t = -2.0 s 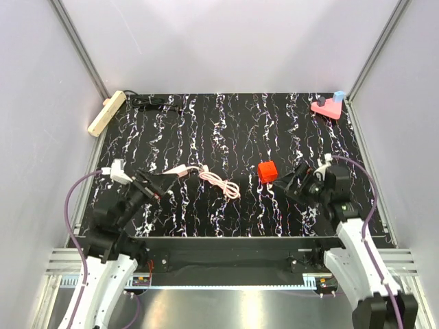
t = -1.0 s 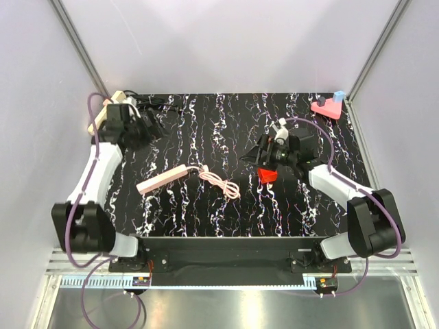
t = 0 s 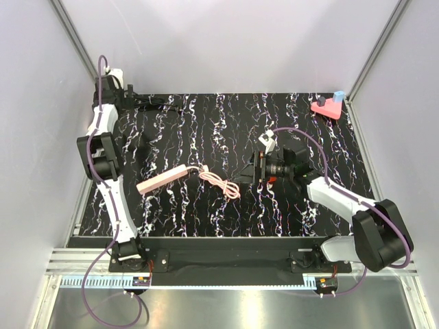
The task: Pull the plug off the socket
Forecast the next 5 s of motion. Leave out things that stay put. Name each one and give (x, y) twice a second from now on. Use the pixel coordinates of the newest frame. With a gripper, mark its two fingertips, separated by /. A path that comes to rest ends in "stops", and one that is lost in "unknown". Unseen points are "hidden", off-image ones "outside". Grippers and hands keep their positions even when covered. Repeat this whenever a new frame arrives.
beige power strip with red sockets: (107, 113) (107, 113) (107, 113) (107, 113) (107, 113) (113, 114) (140, 112) (146, 112) stops
small peach plug: hidden hidden hidden (106, 102) (107, 102) (117, 102) (152, 103) hidden (158, 102) stops
robot's left gripper: (107, 103)/(127, 104) (106, 99)/(126, 97) (128, 109)/(138, 96) (141, 108)/(144, 94) (147, 103)/(148, 97) (156, 105)/(156, 105) (191, 122)/(194, 116) (161, 106)/(171, 96) (140, 121)/(143, 108) (135, 120)/(135, 105) (134, 122)/(133, 109)

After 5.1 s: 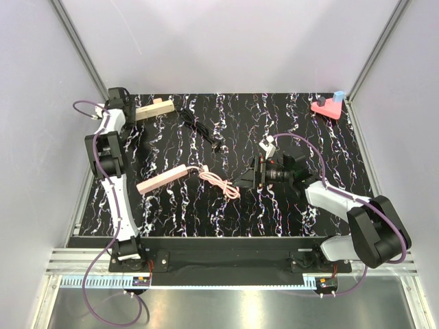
beige power strip with red sockets: (147, 112) (152, 122) (158, 136) (162, 146) (164, 154) stops
small peach plug: (158, 102) (163, 112) (170, 126) (176, 137) (179, 145) (178, 149) stops
robot's left gripper: (133, 120)/(133, 110) (133, 119)/(133, 113) (143, 139)/(144, 132) (150, 151)/(151, 145) (151, 155)/(152, 150) (151, 157)/(150, 153) (151, 157)/(151, 153) (151, 158)/(151, 153) (151, 158)/(151, 153) (151, 158)/(151, 154) (147, 158)/(148, 149)
robot's right gripper: (233, 183)/(241, 183) (233, 183)/(242, 183) (233, 185)/(244, 186) (211, 166)/(224, 165) (185, 151)/(200, 150) (184, 157)/(199, 156) (182, 153)/(197, 152) (185, 156)/(196, 152) (189, 156)/(189, 156) (185, 157)/(185, 157) (184, 158)/(184, 158)

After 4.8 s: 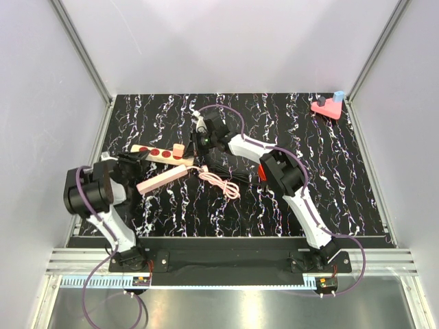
robot's left gripper: (149, 157)/(149, 150) (145, 163)/(148, 151) (144, 153)/(147, 147) (156, 149)/(157, 147) (161, 154)/(162, 153) stops
robot's right gripper: (184, 158)/(184, 158) (184, 161)/(184, 161) (185, 161)/(185, 161) (185, 162)/(185, 162) (186, 162)/(187, 162) (191, 159)/(192, 159) (187, 143)/(196, 140) (173, 164)/(182, 151) (173, 162)/(180, 151) (172, 161)/(178, 151) (173, 157)/(176, 151)

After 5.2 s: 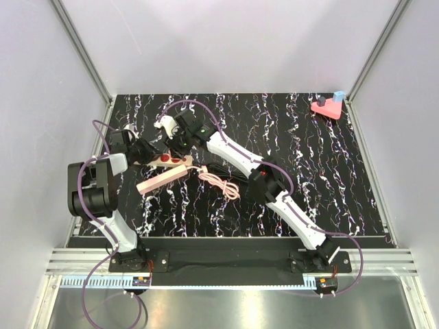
beige power strip with red sockets: (162, 160) (162, 160) (162, 160) (161, 156) (159, 151) (160, 154) (159, 162) (156, 172) (156, 174) (158, 170) (158, 170)
small peach plug: (176, 154) (176, 154) hidden hidden hidden hidden hidden (171, 134) (186, 150) (216, 173) (233, 205)
long pink power strip: (162, 179) (162, 179) (162, 179) (161, 180) (160, 181) (161, 182) (161, 185) (161, 190) stops
robot's left gripper: (160, 155)/(161, 154) (160, 155)/(161, 154) (160, 155)/(161, 154) (160, 155)/(161, 154) (158, 144)/(158, 144) (157, 148)/(161, 145) (164, 148)/(165, 147) (168, 161)/(170, 159) (162, 158)/(170, 153) (163, 153)/(171, 147) (165, 154)/(172, 148)
robot's right gripper: (173, 157)/(176, 151) (172, 156)/(176, 150) (172, 157)/(176, 151) (172, 156)/(175, 150) (164, 145)/(168, 140) (167, 152)/(170, 147) (168, 151)/(171, 146) (166, 134)/(169, 128) (187, 153)/(191, 149) (214, 173)/(220, 169) (234, 207)/(240, 207)

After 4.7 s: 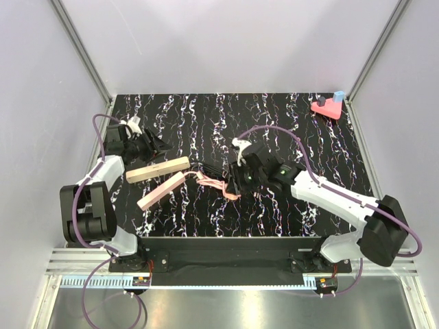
beige power strip with red sockets: (158, 170) (158, 170) (158, 170) (158, 170) (158, 170) (158, 170) (158, 170) (158, 170) (158, 169) (163, 155) (168, 146)
small peach plug: (232, 193) (234, 214) (232, 221) (221, 220) (216, 219) stops
long pink power strip: (161, 191) (161, 191) (161, 191) (161, 191) (161, 191) (161, 191) (162, 191) (162, 191) (161, 182) (163, 163) (166, 153)
robot's left gripper: (164, 153)/(172, 148) (166, 154)/(173, 148) (167, 155)/(173, 149) (167, 156)/(173, 150) (167, 157)/(173, 152) (161, 150)/(170, 146) (162, 162)/(173, 159) (173, 194)/(184, 188) (169, 187)/(181, 181) (164, 171)/(176, 165) (159, 157)/(170, 149)
robot's right gripper: (227, 190)/(233, 188) (234, 216)/(240, 216) (228, 219)/(234, 219) (224, 217)/(243, 217) (229, 209)/(249, 206) (238, 198)/(259, 199) (246, 203)/(268, 201) (249, 204)/(269, 202) (250, 207)/(271, 205) (251, 206)/(273, 206) (251, 195)/(273, 199)

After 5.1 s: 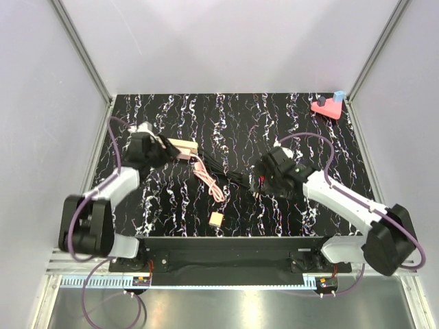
red cube socket: (268, 171) (268, 171) hidden hidden hidden (257, 147) stops
robot's left gripper: (168, 158)/(180, 152) (189, 189)/(194, 187) (208, 186)/(213, 184) (217, 167)/(222, 165) (213, 155)/(223, 154) (239, 116)/(249, 121) (240, 124)/(250, 130) (231, 121)/(240, 124) (245, 121)/(253, 125) (249, 124)/(257, 129) (250, 125)/(259, 131)
robot's right gripper: (252, 189)/(275, 194) (257, 188)/(280, 191) (250, 182)/(271, 181) (241, 161)/(262, 159) (252, 143)/(273, 145) (317, 121)/(330, 137) (325, 116)/(330, 133) (332, 108)/(332, 125) (333, 105)/(332, 121) (331, 106)/(331, 119) (331, 110)/(330, 117)

